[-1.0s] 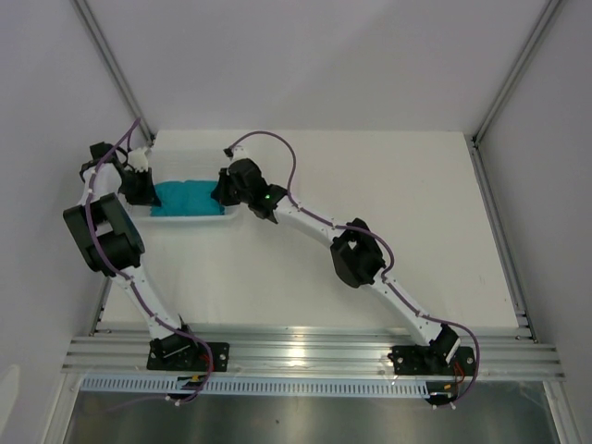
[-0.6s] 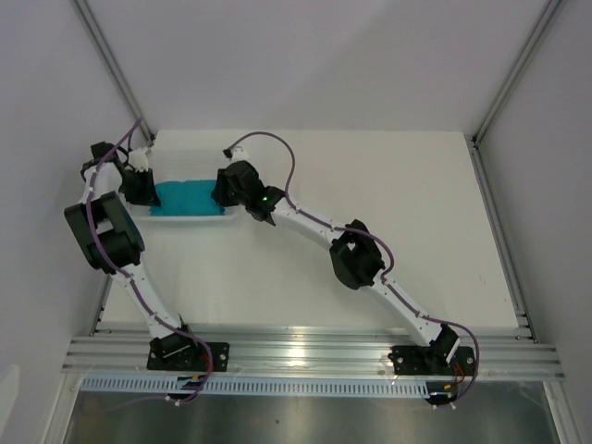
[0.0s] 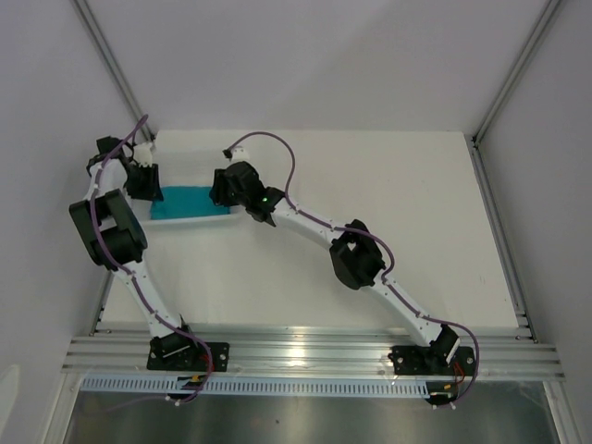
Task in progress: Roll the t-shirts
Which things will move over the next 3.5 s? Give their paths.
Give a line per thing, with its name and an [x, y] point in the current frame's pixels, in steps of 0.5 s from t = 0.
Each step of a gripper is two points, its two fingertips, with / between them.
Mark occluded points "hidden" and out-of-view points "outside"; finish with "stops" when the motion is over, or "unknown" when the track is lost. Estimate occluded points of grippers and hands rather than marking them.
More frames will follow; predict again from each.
robot's left gripper: [154, 199]/[162, 199] [142, 185]/[157, 184] [161, 181]/[168, 181] [161, 197]/[166, 197] [143, 180]/[159, 182] [108, 180]/[130, 181] [100, 232]/[124, 229] [99, 229]/[123, 225]
robot's right gripper: [213, 195]/[223, 193] [212, 187]/[223, 185] [215, 184]/[225, 182] [222, 183]/[231, 181] [238, 158]/[256, 156] [347, 136]/[370, 139] [388, 147]/[412, 153] [386, 151]/[410, 156]

